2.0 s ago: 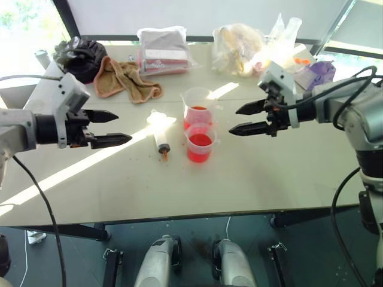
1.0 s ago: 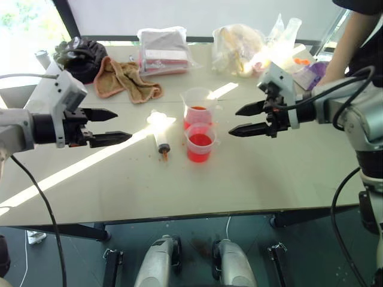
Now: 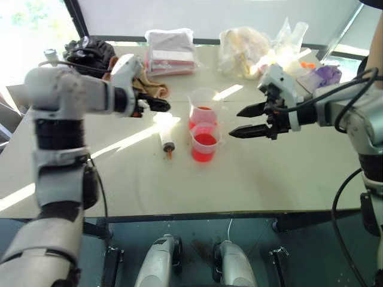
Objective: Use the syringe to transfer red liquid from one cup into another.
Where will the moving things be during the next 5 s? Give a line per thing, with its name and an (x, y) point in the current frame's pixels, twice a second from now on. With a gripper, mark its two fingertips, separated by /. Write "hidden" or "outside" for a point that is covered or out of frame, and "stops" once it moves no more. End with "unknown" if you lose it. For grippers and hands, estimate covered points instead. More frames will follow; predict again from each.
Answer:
clear plastic syringe with orange tip: (165, 133) (165, 133) (165, 133) (179, 108) (202, 77) (215, 70) (210, 85) (208, 95) stops
left gripper: (171, 108)/(165, 103) (174, 121)/(154, 121) (174, 127)/(155, 127) (188, 100)/(172, 99) (214, 68)/(195, 64) (227, 66)/(208, 59) (222, 82)/(204, 76) (218, 91)/(202, 86) stops
right gripper: (229, 133)/(236, 115) (231, 137)/(240, 119) (232, 137)/(241, 119) (232, 134)/(242, 116) (232, 129)/(244, 112) (231, 121)/(245, 105) (219, 95)/(236, 82) (212, 74)/(232, 67) (214, 68)/(227, 66) (211, 69)/(216, 66) (212, 68)/(215, 65)

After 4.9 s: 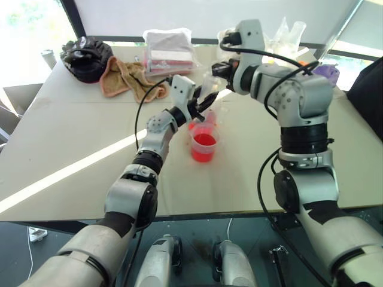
clear plastic syringe with orange tip: (208, 94) (206, 93) (207, 91) (208, 91) (208, 90) (209, 84) (211, 76) (212, 84) (216, 99) (216, 102) (214, 104)
left gripper: (218, 91)/(202, 86) (217, 91)/(200, 85) (217, 90)/(200, 85) (217, 91)/(201, 85) (218, 91)/(201, 85) (220, 86)/(202, 80) (224, 79)/(203, 72) (226, 89)/(205, 81) (229, 105)/(209, 95) (228, 107)/(209, 98) (227, 107)/(207, 97)
right gripper: (212, 69)/(215, 66) (211, 64)/(214, 61) (212, 57)/(215, 54) (220, 54)/(226, 51) (228, 51)/(237, 48) (235, 51)/(244, 48) (244, 55)/(252, 52) (243, 54)/(250, 51) (230, 49)/(236, 46) (223, 61)/(229, 59) (221, 67)/(227, 65)

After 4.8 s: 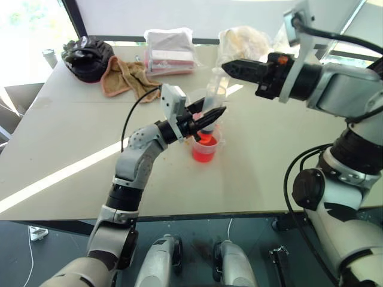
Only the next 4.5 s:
clear plastic syringe with orange tip: (214, 103) (214, 105) (214, 107) (215, 105) (215, 104) (214, 93) (210, 80) (190, 86) (163, 122) (164, 138)
left gripper: (226, 107)/(207, 97) (227, 107)/(208, 97) (229, 106)/(209, 96) (230, 103)/(210, 92) (230, 101)/(211, 91) (228, 90)/(208, 81) (225, 74)/(203, 69) (202, 76)/(182, 74) (172, 115)/(156, 109) (171, 131)/(158, 124)
right gripper: (221, 66)/(227, 63) (221, 70)/(227, 68) (220, 74)/(226, 72) (221, 75)/(227, 73) (217, 78)/(228, 73) (223, 83)/(237, 74) (232, 90)/(248, 80) (238, 100)/(254, 91) (237, 120)/(252, 106) (234, 139)/(247, 117)

